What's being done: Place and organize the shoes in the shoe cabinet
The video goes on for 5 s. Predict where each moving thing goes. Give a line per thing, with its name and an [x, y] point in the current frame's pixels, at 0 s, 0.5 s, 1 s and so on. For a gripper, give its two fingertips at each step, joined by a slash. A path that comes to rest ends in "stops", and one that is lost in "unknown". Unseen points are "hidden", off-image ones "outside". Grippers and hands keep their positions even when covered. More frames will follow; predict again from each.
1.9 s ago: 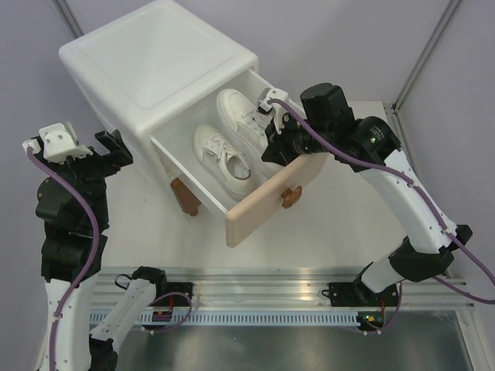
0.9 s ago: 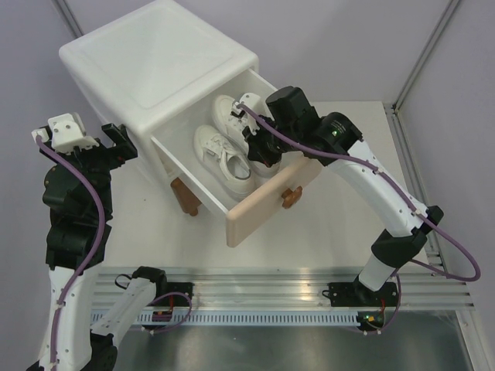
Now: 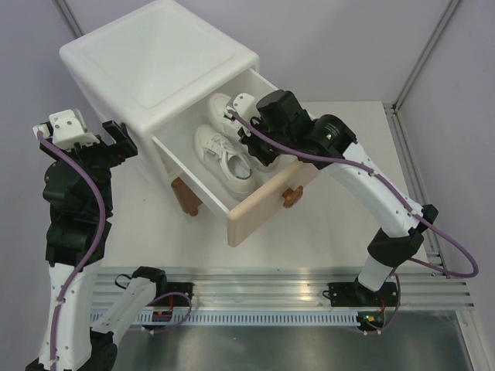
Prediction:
white sneaker: [243, 131] [242, 130] [247, 135] [248, 135] [251, 134] [250, 136] [248, 139] stops
robot's right gripper: [251, 152]/[251, 152] [255, 149]/[255, 149] [260, 153]/[260, 153] [261, 154]/[261, 154] [262, 152]/[262, 152] [258, 155]/[258, 155] [254, 155]/[254, 155] [249, 157]/[257, 147] [244, 146]/[260, 127] [263, 129]/[293, 105] [292, 161]/[319, 137]

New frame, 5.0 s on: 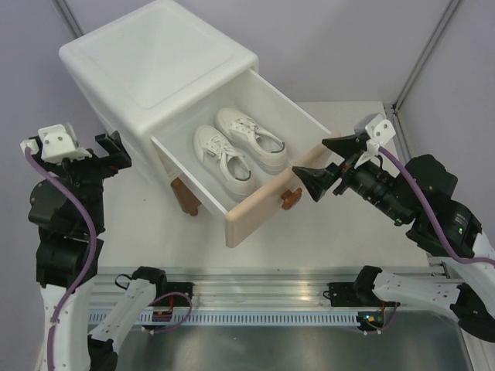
white sneaker: [251, 140] [251, 140] [251, 140] [252, 141] [252, 141] [248, 136] [233, 121] [216, 106] [207, 97] hidden hidden
white sneaker: [224, 161] [224, 161] [224, 161] [226, 164] [226, 163] [220, 157] [203, 140] [186, 123] [178, 114] hidden hidden
beige-fronted drawer with bear knob: [247, 161] [247, 161] [247, 161] [246, 162] [246, 162] [243, 158] [230, 149] [214, 137] [197, 126] [190, 122] [190, 122]
robot's left gripper: [75, 142]/[115, 132] [82, 163]/[120, 152] [92, 173]/[128, 163] [94, 175]/[130, 165] [102, 172]/[137, 163] [103, 170]/[138, 160] [105, 168]/[140, 159] [104, 171]/[139, 163] [107, 189]/[140, 182] [111, 197]/[143, 190] [100, 200]/[134, 193]
robot's right gripper: [293, 165]/[319, 141] [294, 203]/[314, 180] [286, 213]/[304, 193] [278, 210]/[296, 193] [281, 206]/[293, 194] [280, 198]/[291, 185] [261, 179]/[272, 167] [233, 157]/[245, 145] [207, 134]/[220, 124] [196, 140]/[217, 123] [289, 135]/[322, 125]

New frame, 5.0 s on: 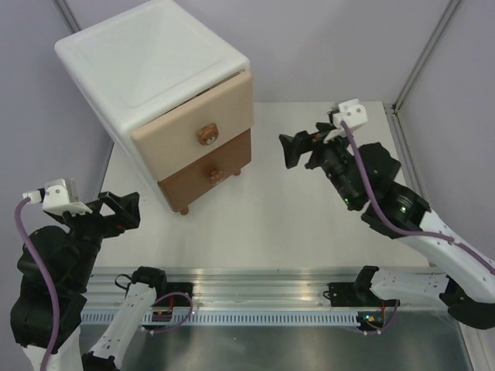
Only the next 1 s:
robot's left gripper: [102, 200]/[136, 193] [66, 215]/[104, 205] [49, 222]/[90, 210]
robot's right gripper: [282, 134]/[314, 123] [369, 154]/[405, 156] [382, 156]/[419, 157]

